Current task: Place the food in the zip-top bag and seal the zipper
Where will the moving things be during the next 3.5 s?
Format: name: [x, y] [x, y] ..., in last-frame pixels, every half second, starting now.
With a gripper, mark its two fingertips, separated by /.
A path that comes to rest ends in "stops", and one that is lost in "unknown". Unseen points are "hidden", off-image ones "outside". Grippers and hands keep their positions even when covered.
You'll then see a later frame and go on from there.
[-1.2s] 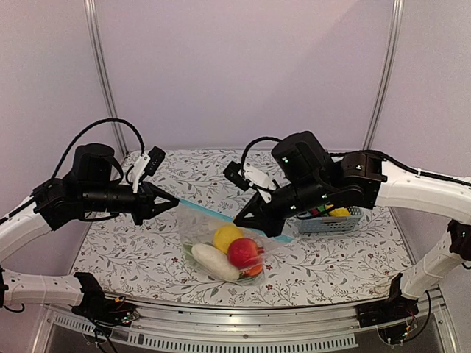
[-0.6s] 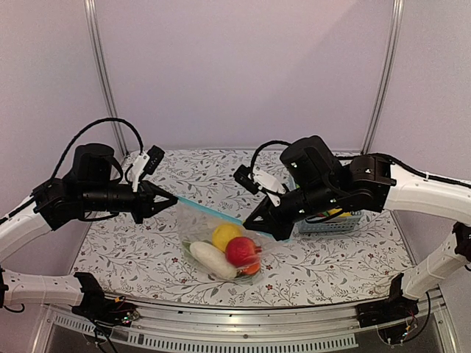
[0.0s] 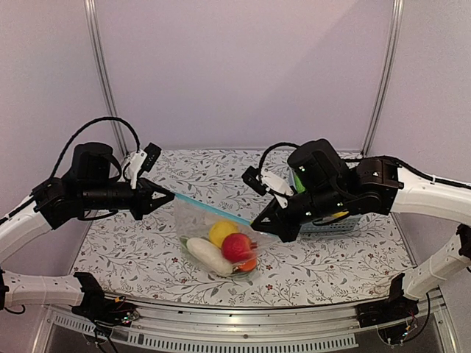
robot's left gripper: [173, 196]/[173, 196] [170, 193]/[170, 193] [167, 190]/[167, 190] [168, 191]/[168, 191] [159, 185]/[179, 196] [154, 181]/[175, 192] [136, 174]/[160, 177] [100, 171]/[125, 163]
robot's right gripper: [252, 227]/[253, 225] [261, 228]/[261, 227] [268, 228]/[269, 227] [270, 227]/[271, 226] [273, 223]/[281, 218] [267, 222]/[296, 207] [296, 183]/[324, 180] [352, 179]/[378, 184]

